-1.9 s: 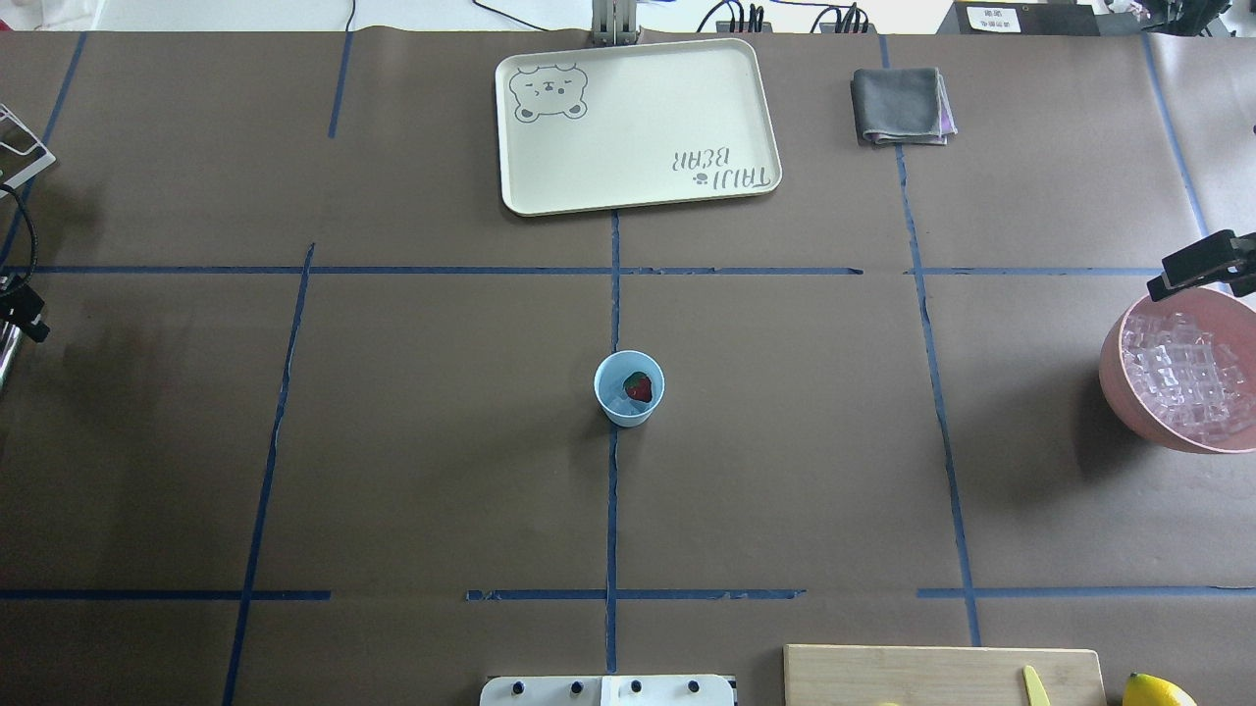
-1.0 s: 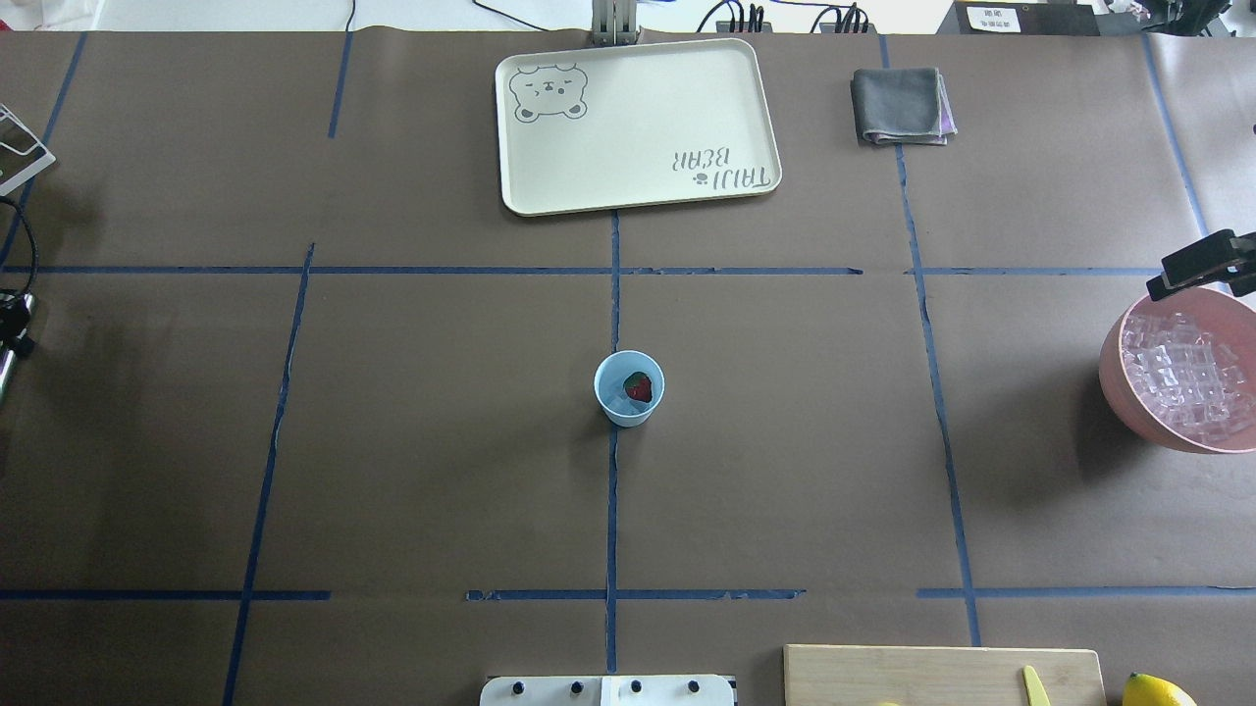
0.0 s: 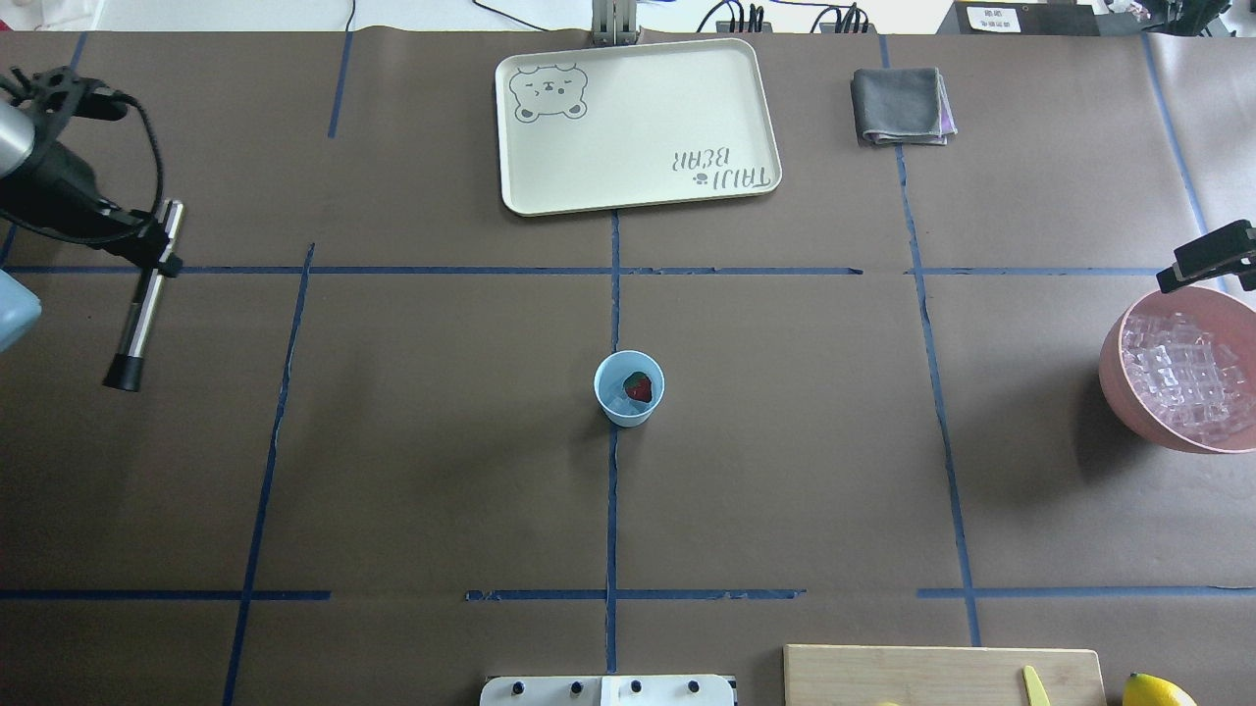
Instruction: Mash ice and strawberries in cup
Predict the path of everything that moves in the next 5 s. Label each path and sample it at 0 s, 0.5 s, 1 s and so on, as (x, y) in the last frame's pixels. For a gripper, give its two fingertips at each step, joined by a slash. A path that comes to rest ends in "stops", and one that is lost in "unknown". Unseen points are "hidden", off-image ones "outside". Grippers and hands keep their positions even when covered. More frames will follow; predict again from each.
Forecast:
steel muddler with black tip: (149, 294) (418, 286) (631, 274) (639, 288) (646, 306) (648, 337) (647, 347) (646, 348) (647, 347) (613, 307) (565, 251)
robot's left gripper: (209, 268)/(228, 273) (484, 248)/(504, 259) (635, 237)/(657, 252) (646, 212)/(671, 228) (647, 264)/(670, 280) (652, 306)/(674, 323) (650, 318)/(672, 335) (639, 325)/(660, 341) (642, 323)/(663, 340) (659, 273)/(683, 291) (600, 197)/(625, 211)
robot's right gripper: (1165, 283)/(1241, 281) (1232, 273)/outside outside outside stops

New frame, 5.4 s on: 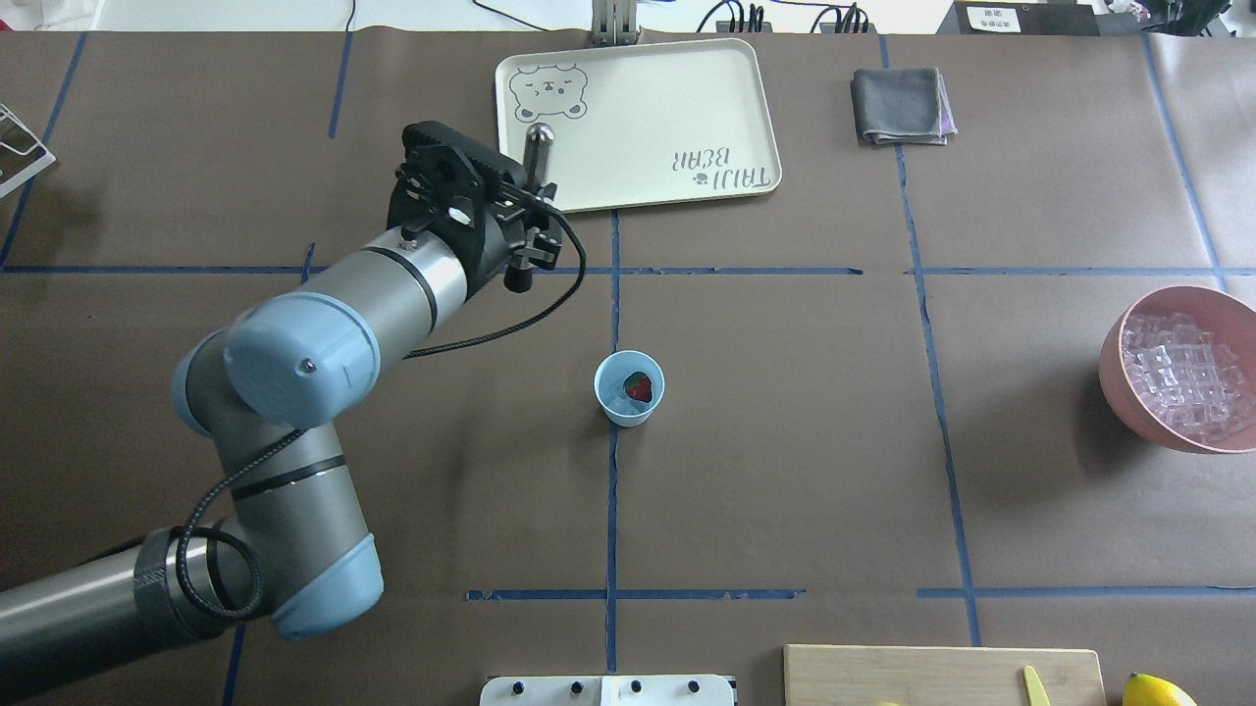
steel muddler with black tip: (528, 208) (308, 239) (98, 292) (24, 362) (2, 383) (0, 388) (0, 388) (0, 388) (2, 384) stops
robot's left gripper: (504, 178)/(528, 190) (275, 161)/(299, 169) (84, 275)/(111, 280) (7, 360)/(34, 363) outside/(5, 392) outside outside outside/(0, 399) outside/(11, 398) outside/(27, 362) outside

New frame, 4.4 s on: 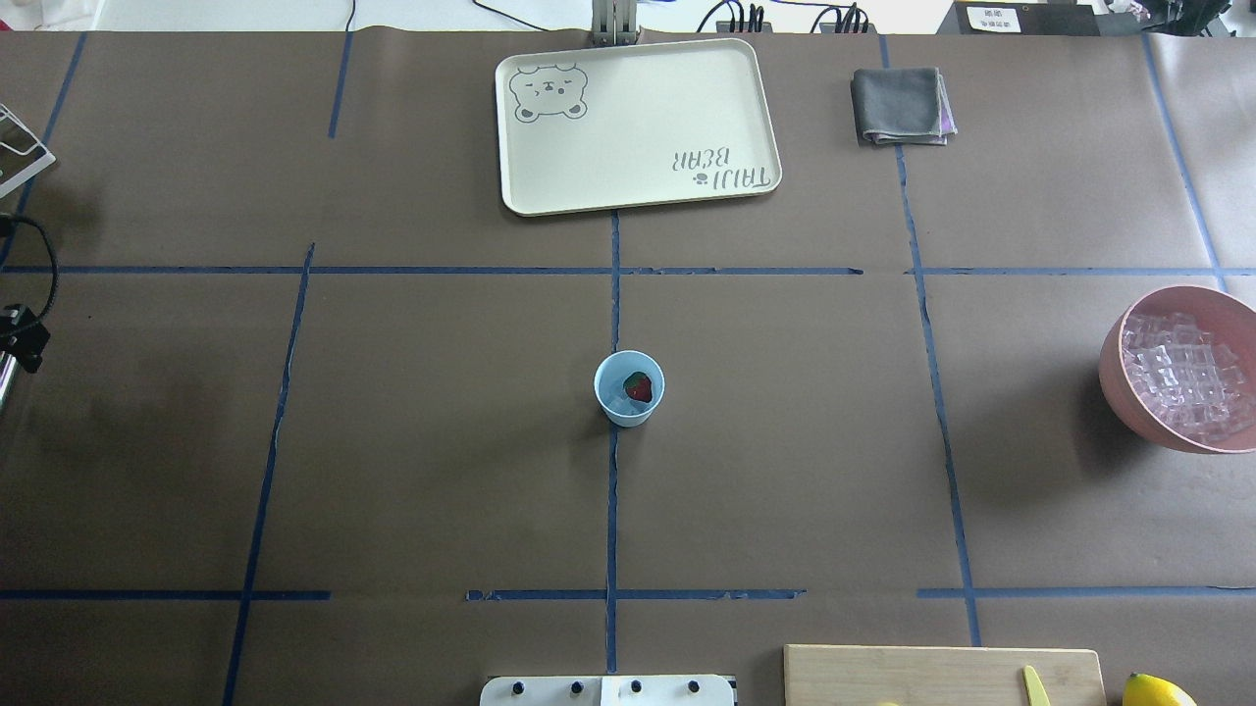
robot's left gripper: outside/(21, 375) outside outside outside outside outside outside outside stops

